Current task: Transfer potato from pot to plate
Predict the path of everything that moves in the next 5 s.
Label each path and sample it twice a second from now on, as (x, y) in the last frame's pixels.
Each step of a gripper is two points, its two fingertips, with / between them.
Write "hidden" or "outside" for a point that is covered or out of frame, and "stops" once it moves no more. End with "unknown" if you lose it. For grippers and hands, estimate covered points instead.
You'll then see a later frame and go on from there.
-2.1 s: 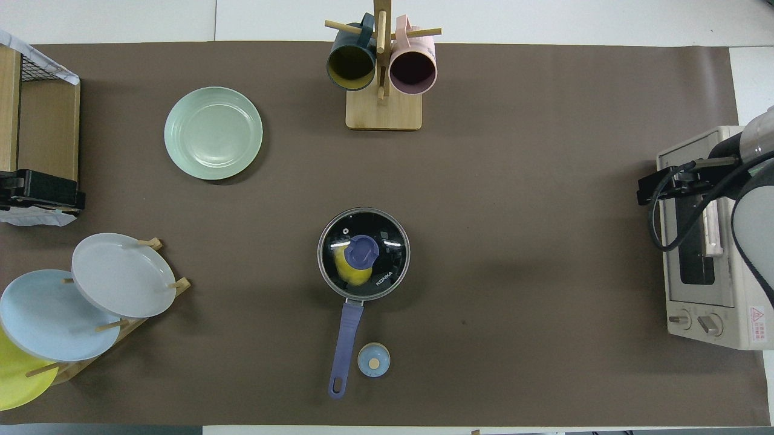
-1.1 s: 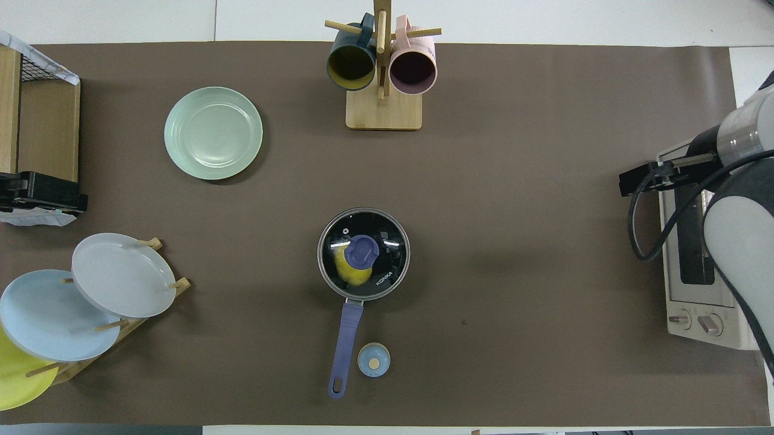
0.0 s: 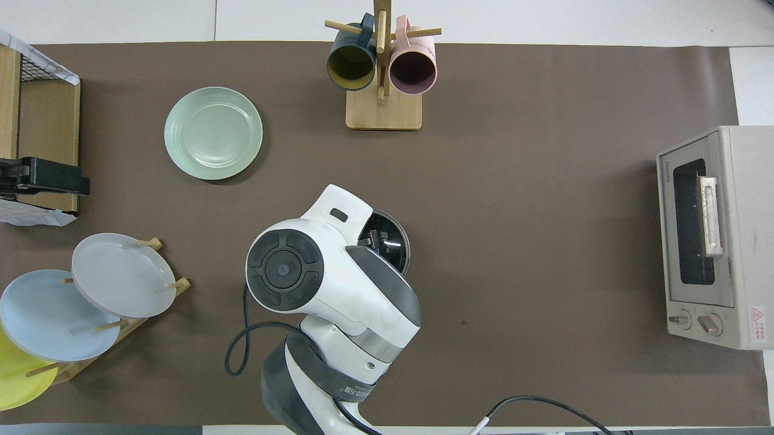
glass lid with blue knob: (363, 253) (363, 253) (363, 253) (363, 252) (397, 226) (482, 188) (532, 193) (533, 204) stops
robot's left gripper: (80, 185)/(10, 187) (85, 170)/(15, 173) (94, 180)/(26, 182) (106, 198)/(38, 198) (114, 209)/(47, 209) (136, 210)/(70, 206) (262, 207)/(201, 210) (341, 225)/(289, 233) (370, 242)/(321, 253) (385, 251)/(340, 264) (387, 250)/(344, 264)
robot's right gripper: (361, 241)/(311, 253) (383, 225)/(336, 236) (382, 235)/(335, 245) (378, 238)/(344, 247) (391, 227)/(360, 234) (513, 158)/(483, 170) (545, 183)/(520, 195) (562, 170)/(520, 187) (665, 166)/(602, 176) (683, 188)/(618, 194) (695, 203)/(631, 206)

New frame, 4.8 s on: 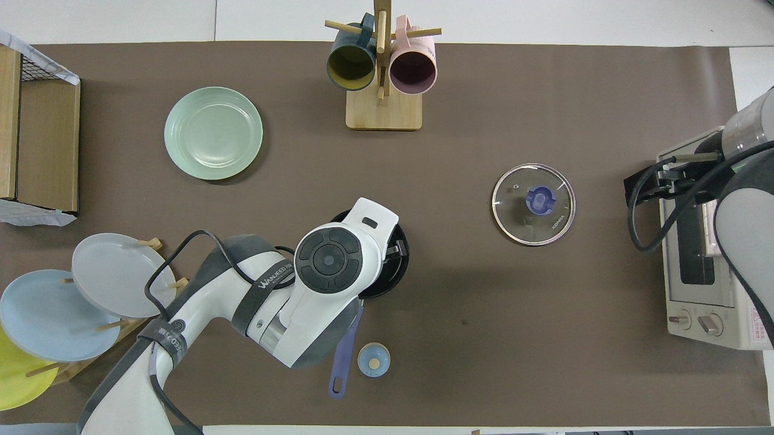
yellow potato: hidden hidden hidden (358, 263) (359, 259) (351, 245) (305, 207) (220, 149) (199, 122) (202, 129) (205, 128)
robot's left gripper: (387, 251)/(343, 265) (383, 246)/(340, 258) (380, 242)/(338, 255) (380, 242)/(339, 254) (375, 239)/(351, 246) (372, 228)/(346, 236) (315, 174)/(286, 184) (222, 116)/(194, 123) (206, 96)/(182, 104) (209, 108)/(186, 115) (216, 107)/(181, 117)
robot's right gripper: (696, 197)/(631, 199) (694, 204)/(630, 207) (693, 205)/(629, 208) (703, 205)/(639, 206) (702, 204)/(638, 205) (701, 204)/(637, 205) (701, 204)/(637, 205) (701, 203)/(636, 205) (714, 204)/(649, 203) stops

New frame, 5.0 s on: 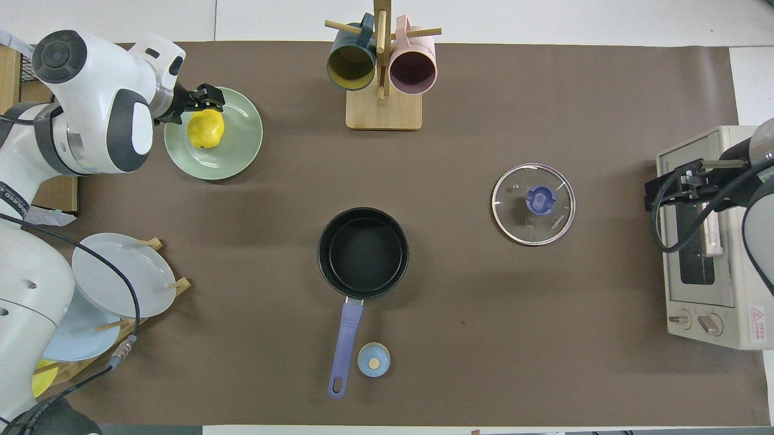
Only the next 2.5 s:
robot's left gripper: (216, 105)/(180, 117) (156, 84)/(106, 101) (51, 152)/outside (66, 219)/outside (86, 200)/(17, 202) (89, 199)/(21, 201)

